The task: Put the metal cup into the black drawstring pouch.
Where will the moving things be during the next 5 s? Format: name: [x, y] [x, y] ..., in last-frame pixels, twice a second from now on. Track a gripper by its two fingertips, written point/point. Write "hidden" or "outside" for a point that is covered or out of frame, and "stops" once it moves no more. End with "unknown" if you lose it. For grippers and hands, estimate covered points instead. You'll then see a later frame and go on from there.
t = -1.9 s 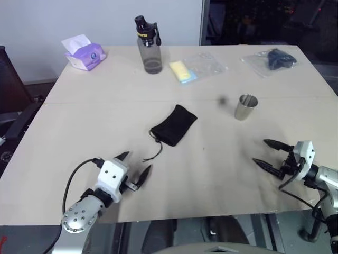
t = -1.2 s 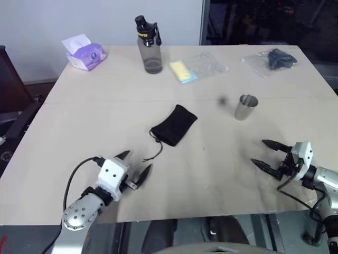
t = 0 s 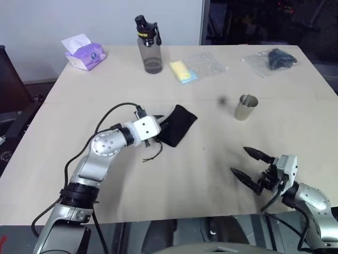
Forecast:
black drawstring pouch: [174, 125] [174, 125] [175, 125] [175, 125] [179, 121] [184, 117] [188, 113] [194, 108] [199, 102] [195, 99] [192, 95]
metal cup: [246, 107] [246, 107] [246, 107] [246, 107] [246, 108] [248, 111] [250, 114] [235, 97] [215, 99] [213, 105] [206, 104]
left gripper: [164, 116]/[168, 123] [162, 120]/[168, 135] [160, 123]/[166, 142] [165, 123]/[166, 137] [167, 125]/[168, 127] [176, 118]/[177, 121] [185, 111]/[186, 114] [196, 103]/[196, 106] [203, 97]/[203, 100] [201, 96]/[201, 99] [206, 97]/[206, 100]
right gripper: [243, 147]/[230, 168] [244, 139]/[230, 160] [241, 137]/[227, 160] [236, 142]/[223, 165] [237, 139]/[224, 162] [243, 126]/[232, 145] [250, 114]/[240, 128] [233, 94]/[225, 103] [212, 99]/[206, 105] [209, 103]/[203, 109] [203, 98]/[196, 105]

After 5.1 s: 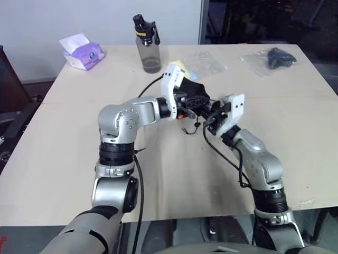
black drawstring pouch: [192, 94] [188, 100] [199, 82] [196, 101] [196, 102] [205, 92] [211, 95] [209, 99] [208, 97] [207, 100] [211, 107]
metal cup: [203, 104] [196, 107] [210, 89] [203, 103] [203, 104] [213, 97] [219, 99] [215, 102] [213, 100] [212, 100] hidden
left gripper: [208, 97]/[208, 101] [205, 96]/[206, 98] [211, 95]/[212, 98] [211, 95]/[213, 98] [213, 94]/[215, 97] [217, 91]/[219, 94] [216, 90]/[218, 92] [214, 89]/[215, 92] [212, 86]/[214, 89] [210, 86]/[213, 89] [209, 86]/[211, 88]
right gripper: [200, 98]/[194, 104] [195, 102]/[184, 112] [205, 85]/[200, 91] [200, 98]/[191, 107] [200, 100]/[191, 108] [210, 93]/[204, 99] [219, 100]/[213, 107] [217, 115]/[209, 123] [209, 124]/[199, 131] [214, 114]/[211, 116] [254, 68]/[251, 70]

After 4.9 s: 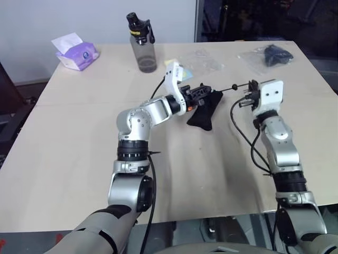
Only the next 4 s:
black drawstring pouch: [205, 109] [234, 98] [218, 93] [215, 101] [200, 97] [213, 94] [212, 104] [220, 120] [222, 134]
left gripper: [209, 87]/[211, 89] [208, 85]/[210, 87] [210, 42]/[220, 46] [215, 43]/[227, 48] [219, 44]/[225, 48] [218, 60]/[222, 64] [201, 82]/[207, 88] [171, 105]/[181, 113] [153, 126]/[163, 137]
right gripper: [253, 80]/[250, 82] [260, 21]/[256, 24] [242, 14]/[239, 18] [229, 14]/[226, 19] [220, 20]/[216, 24] [237, 4]/[233, 5] [244, 5]/[233, 13] [239, 14]/[216, 35] [242, 53]/[221, 72]

